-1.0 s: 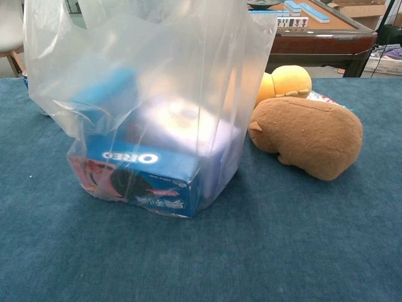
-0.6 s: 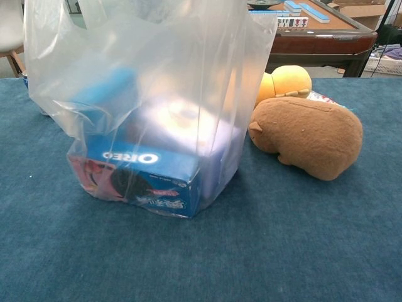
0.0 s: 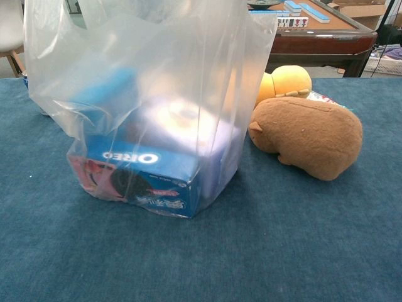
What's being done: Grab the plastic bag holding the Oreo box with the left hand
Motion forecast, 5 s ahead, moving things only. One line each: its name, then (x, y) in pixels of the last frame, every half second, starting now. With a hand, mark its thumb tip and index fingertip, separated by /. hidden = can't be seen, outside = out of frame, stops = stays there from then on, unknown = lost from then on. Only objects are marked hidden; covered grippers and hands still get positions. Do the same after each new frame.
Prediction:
clear plastic bag with Oreo box and other boxes: (153, 101) (153, 101) (151, 101) (157, 102) (163, 104) (167, 107) (170, 110) (180, 109) (190, 105) (191, 103) (152, 78)
black five-fingered robot hand: outside (6, 2)/(16, 26) (107, 1)/(98, 18) (170, 2)/(159, 22) (194, 1)/(187, 21) (215, 0)/(224, 7) (237, 0)/(254, 2) (254, 0)/(274, 1) outside outside outside

